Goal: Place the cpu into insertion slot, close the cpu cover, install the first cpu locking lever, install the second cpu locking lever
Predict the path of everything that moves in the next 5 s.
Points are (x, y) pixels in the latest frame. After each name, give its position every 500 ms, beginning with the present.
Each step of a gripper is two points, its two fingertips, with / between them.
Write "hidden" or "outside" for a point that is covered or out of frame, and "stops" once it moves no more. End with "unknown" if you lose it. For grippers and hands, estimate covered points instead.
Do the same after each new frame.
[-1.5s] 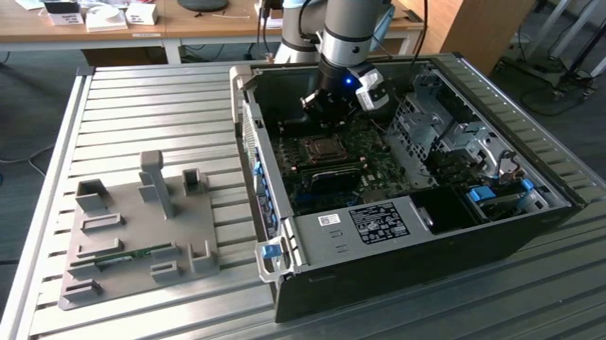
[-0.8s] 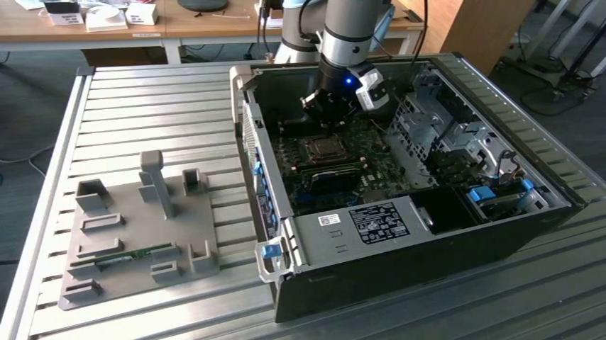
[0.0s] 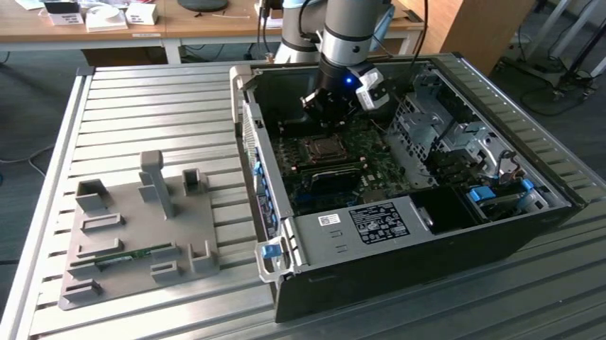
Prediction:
gripper: (330, 132)/(330, 132) (330, 132)/(330, 132) (331, 133)/(330, 133) (331, 132)/(331, 132) (331, 133)/(331, 133) (332, 134)/(332, 134) (333, 137)/(333, 137) (335, 140)/(335, 140) stops

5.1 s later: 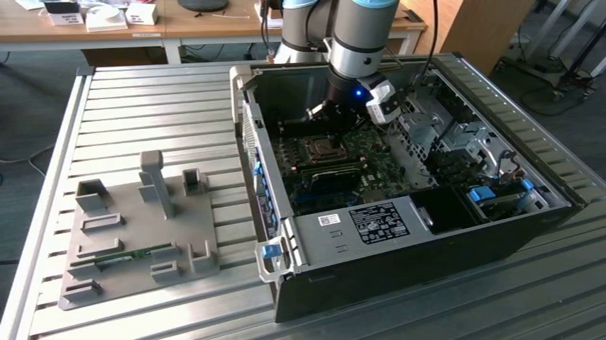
gripper: (336, 143)/(336, 143) (336, 143)/(336, 143) (336, 144)/(336, 144) (335, 144)/(335, 144) (335, 144)/(335, 144) (335, 145)/(334, 145) (331, 146)/(331, 146) (328, 147)/(328, 148) stops

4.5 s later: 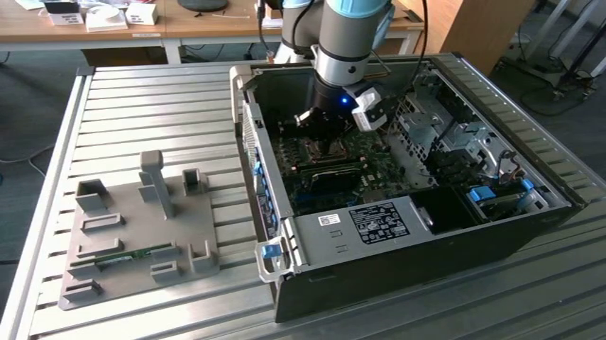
gripper: (326, 149)/(326, 149) (324, 149)/(324, 150) (322, 150)/(322, 150) (321, 151)/(321, 151) (319, 152)/(319, 152) (319, 152)/(319, 152) (319, 153)/(319, 153) (319, 155)/(318, 155) stops

